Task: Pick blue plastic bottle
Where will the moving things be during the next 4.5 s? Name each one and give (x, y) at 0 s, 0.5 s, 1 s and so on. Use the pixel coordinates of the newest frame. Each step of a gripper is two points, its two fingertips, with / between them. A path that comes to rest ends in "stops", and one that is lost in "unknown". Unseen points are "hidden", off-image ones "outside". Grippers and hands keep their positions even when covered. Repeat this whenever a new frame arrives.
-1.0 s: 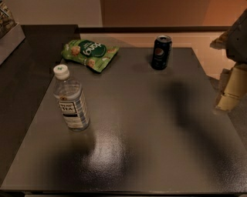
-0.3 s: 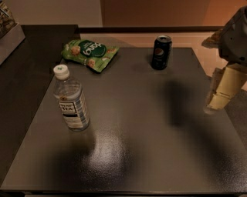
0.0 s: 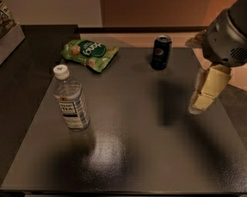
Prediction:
clear plastic tea bottle with white cap: (72, 100) (72, 100) (72, 100) (72, 100) (72, 100) (72, 100) (72, 99) (72, 97) (73, 88) (73, 65)
robot gripper: (194, 112)/(187, 44) (166, 114)/(159, 49) (140, 119)/(134, 55) (114, 124)/(109, 61) (95, 126)/(91, 65) (81, 125)/(76, 66) (73, 119)/(69, 71) (67, 110)/(67, 77) (66, 98)/(66, 70) (66, 76)/(67, 45)

